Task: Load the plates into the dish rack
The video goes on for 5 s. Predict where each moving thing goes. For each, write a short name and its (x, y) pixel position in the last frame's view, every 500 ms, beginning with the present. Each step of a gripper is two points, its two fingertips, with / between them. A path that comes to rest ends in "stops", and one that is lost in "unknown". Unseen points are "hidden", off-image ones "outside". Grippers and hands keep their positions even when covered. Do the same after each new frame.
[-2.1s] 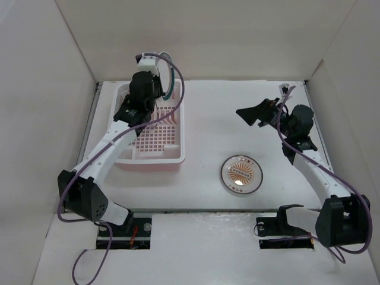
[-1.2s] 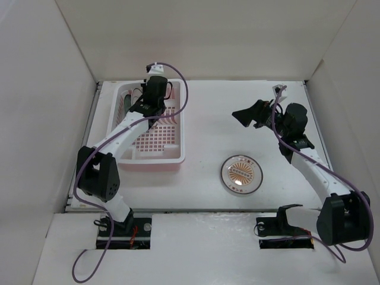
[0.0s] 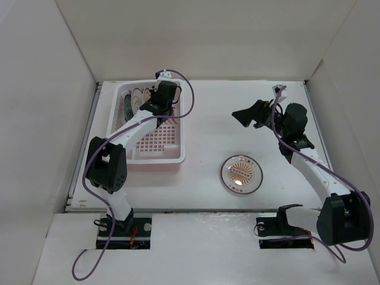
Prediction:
robot's left gripper: (156, 103)/(157, 103) (154, 101)/(155, 101) (151, 98)/(153, 98) (152, 100)/(154, 100) (153, 104)/(155, 104) (152, 105)/(156, 105) (152, 103)/(161, 104) (151, 95)/(164, 95) (165, 88)/(189, 90) (198, 100)/(216, 108) (226, 137)/(239, 146)
robot's right gripper: (233, 113)/(244, 111) (232, 113)/(244, 112) (232, 113)/(243, 112) (231, 114)/(242, 112) (231, 114)/(242, 113) (231, 114)/(242, 113) (230, 115)/(241, 114) (230, 115)/(241, 114) (243, 127)/(258, 130) (281, 140)/(297, 144) (284, 146)/(304, 141)

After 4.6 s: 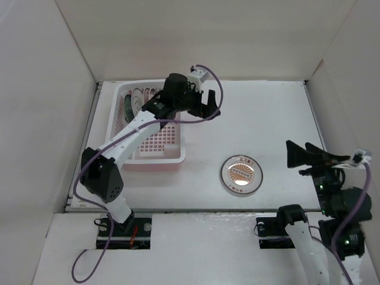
plate with orange sunburst pattern: (242, 175) (242, 175) (242, 175) (242, 175) (242, 176) (243, 178) (229, 145) (215, 113) (179, 79) hidden (163, 104)
robot's left gripper: (204, 105)/(220, 113) (225, 138)/(238, 147) (226, 145)/(237, 152) (228, 153)/(237, 159) (233, 159)/(240, 165) (233, 162)/(234, 163) (234, 161)/(235, 162) (237, 120)/(238, 120) (165, 71)/(166, 71) (147, 86)/(148, 86) (153, 89)/(154, 89)
robot's right gripper: (289, 139)/(306, 141) (282, 148)/(301, 141) (275, 155)/(293, 142) (275, 156)/(294, 141) (277, 155)/(297, 141) (279, 154)/(298, 141) (279, 154)/(300, 140) (281, 152)/(302, 140) (280, 151)/(300, 139) (276, 151)/(296, 138) (276, 151)/(296, 138)

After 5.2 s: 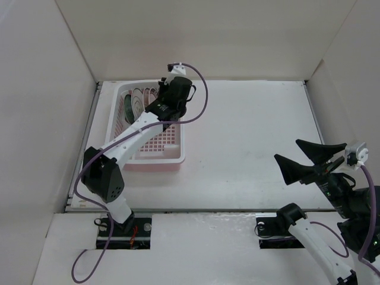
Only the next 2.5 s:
robot's left gripper: (158, 93)/(159, 93) (159, 96)/(160, 96) (161, 98)/(162, 98) (164, 100)/(165, 101) (159, 99)/(170, 101) (142, 91)/(170, 89)
robot's right gripper: (277, 151)/(296, 138) (277, 151)/(297, 138) (277, 152)/(296, 138) (276, 153)/(295, 139) (276, 153)/(295, 139) (279, 136)/(302, 130)

